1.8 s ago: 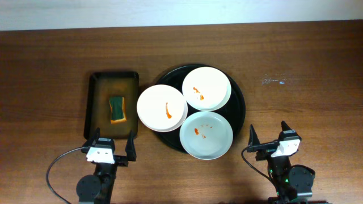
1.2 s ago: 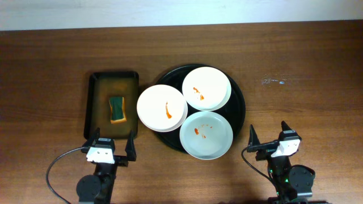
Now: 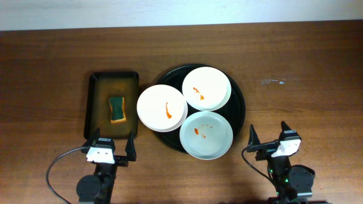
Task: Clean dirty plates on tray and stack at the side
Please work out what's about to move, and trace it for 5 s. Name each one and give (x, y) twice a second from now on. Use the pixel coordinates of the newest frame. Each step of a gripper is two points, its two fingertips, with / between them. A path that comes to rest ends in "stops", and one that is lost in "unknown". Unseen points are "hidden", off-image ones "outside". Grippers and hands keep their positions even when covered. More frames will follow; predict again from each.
pale blue plate: (206, 135) (206, 135) (206, 135) (206, 135) (205, 135) (203, 135) (215, 133) (227, 131) (227, 130) (226, 126) (225, 121)
robot's left gripper: (100, 129)/(131, 131) (94, 127)/(126, 129) (101, 116)/(131, 117) (101, 115)/(131, 116) stops
robot's right gripper: (252, 126)/(281, 123) (244, 132)/(270, 130) (236, 140)/(253, 147) (225, 153)/(240, 159) (214, 147)/(228, 153) (220, 148)/(220, 148) (243, 126)/(243, 126) (243, 110)/(262, 109) (238, 136)/(252, 146) (246, 140)/(246, 140) (250, 122)/(250, 122)

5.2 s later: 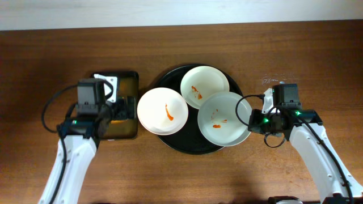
green and yellow sponge: (117, 109) (117, 109) (117, 109) (117, 109) (117, 109) (117, 109) (116, 107) (121, 105) (125, 103) (129, 100) (145, 95)
robot's left gripper: (105, 102)/(133, 103) (108, 105)/(125, 104) (110, 108)/(126, 107) (112, 112)/(124, 111) (111, 110)/(123, 110) (114, 112)/(121, 112) (116, 109)/(116, 109) (118, 114)/(118, 114) (124, 104)/(124, 104) (128, 102)/(128, 102) (144, 96)/(144, 96)

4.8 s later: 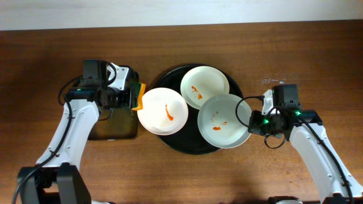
pale blue plate: (225, 121) (225, 121) (225, 122) (225, 121) (225, 120) (221, 113) (220, 110) (221, 106) (223, 105) (221, 118) (221, 121)
green and yellow sponge: (138, 96) (157, 92) (173, 91) (200, 110) (227, 129) (224, 123) (224, 121) (218, 112) (213, 107) (219, 110) (212, 98)
robot's left gripper: (134, 98)/(134, 98) (154, 94)/(154, 94) (170, 92)/(170, 92) (216, 114)/(216, 114) (223, 130)/(223, 130) (221, 120)/(221, 120) (220, 121)/(220, 121) (216, 117)/(216, 117) (209, 107)/(209, 107) (210, 106)/(210, 106) (213, 105)/(213, 105)
robot's right gripper: (251, 125)/(251, 125) (251, 125)/(251, 125) (251, 126)/(251, 126) (250, 127)/(250, 127) (251, 126)/(251, 126) (246, 122)/(254, 124) (242, 110)/(249, 111) (244, 113)/(244, 113) (245, 112)/(245, 112) (245, 126)/(245, 126) (245, 126)/(245, 126)

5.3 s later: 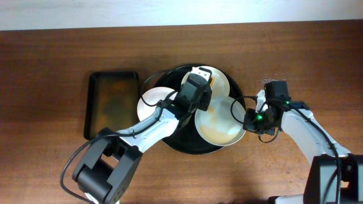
pale blue plate: (221, 121) (226, 118) (229, 109) (232, 101) (269, 94) (297, 90) (295, 93) stops
pinkish white plate: (163, 111) (163, 111) (163, 111) (163, 111) (163, 111) (163, 111) (163, 111) (163, 111) (163, 112) (166, 121) (202, 125)
green and yellow sponge: (206, 89) (177, 91) (152, 94) (153, 95) (153, 95) (151, 95) (147, 96) stops
robot's left gripper: (204, 89)/(204, 89) (166, 92)/(166, 92) (150, 96)/(150, 96) (150, 96)/(150, 96) (150, 97)/(150, 97) (150, 97)/(150, 97) (150, 98)/(150, 98) (141, 98)/(141, 98) stops
robot's right gripper: (245, 126)/(245, 126) (253, 113)/(254, 113) (252, 100)/(252, 100) (250, 91)/(250, 91) (295, 93)/(295, 93) (326, 98)/(326, 98) (301, 93)/(311, 104) (206, 112)/(223, 114) (180, 123)/(191, 125) (185, 128)/(185, 128) (234, 115)/(240, 114)

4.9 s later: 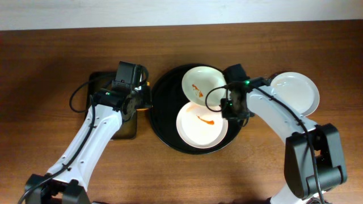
pinkish white plate: (202, 125) (202, 125) (210, 128) (222, 125) (210, 124) (207, 125) (207, 127) (214, 131) stops
cream plate: (206, 87) (205, 87) (202, 87) (196, 88) stops
green and yellow sponge: (144, 96) (144, 96) (144, 96) (145, 96) (149, 97) (150, 97) (158, 99) (194, 112) (218, 128) (211, 123) (207, 119)
robot's left gripper: (141, 98)/(141, 98) (141, 98)/(141, 98) (141, 98)/(141, 98) (145, 98)/(145, 98) (146, 98)/(146, 98) (146, 98)/(146, 98) (148, 99)/(148, 99) (196, 115)/(196, 115) (217, 130)/(217, 130) (208, 122)/(208, 122) (207, 122)/(207, 122)
robot's right gripper: (229, 115)/(234, 115) (220, 133)/(230, 135) (239, 131)/(239, 131) (243, 111)/(243, 110) (230, 120)/(243, 120) (225, 131)/(235, 133) (230, 131)/(230, 131) (239, 134)/(239, 134) (240, 133)/(240, 133) (239, 134)/(240, 134) (233, 142)/(236, 143)

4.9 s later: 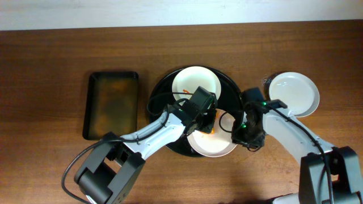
pinkish white plate: (212, 133) (210, 133) (210, 134) (209, 133) (209, 134) (209, 134) (211, 135) (218, 121) (222, 106) (231, 104) (260, 99)
green and yellow sponge: (209, 121) (199, 112) (208, 125) (210, 113) hidden (205, 123) hidden hidden (156, 95) (155, 96) (152, 100)
robot's left gripper: (207, 122)/(207, 122) (196, 112)/(196, 112) (209, 126)/(209, 126) (202, 113)/(202, 113) (182, 103)/(182, 103) (201, 124)/(201, 124) (175, 109)/(175, 109) (152, 96)/(152, 96) (153, 96)/(153, 96) (155, 96)/(155, 96) (157, 97)/(157, 97)
robot's right gripper: (233, 142)/(242, 144) (234, 142)/(234, 142) (234, 142)/(234, 142) (233, 142)/(234, 142) (233, 143)/(233, 143) (233, 143)/(233, 143) (233, 143)/(233, 143) (256, 113)/(256, 113) (246, 95)/(247, 95) (238, 117)/(238, 117) (323, 97)/(323, 97)

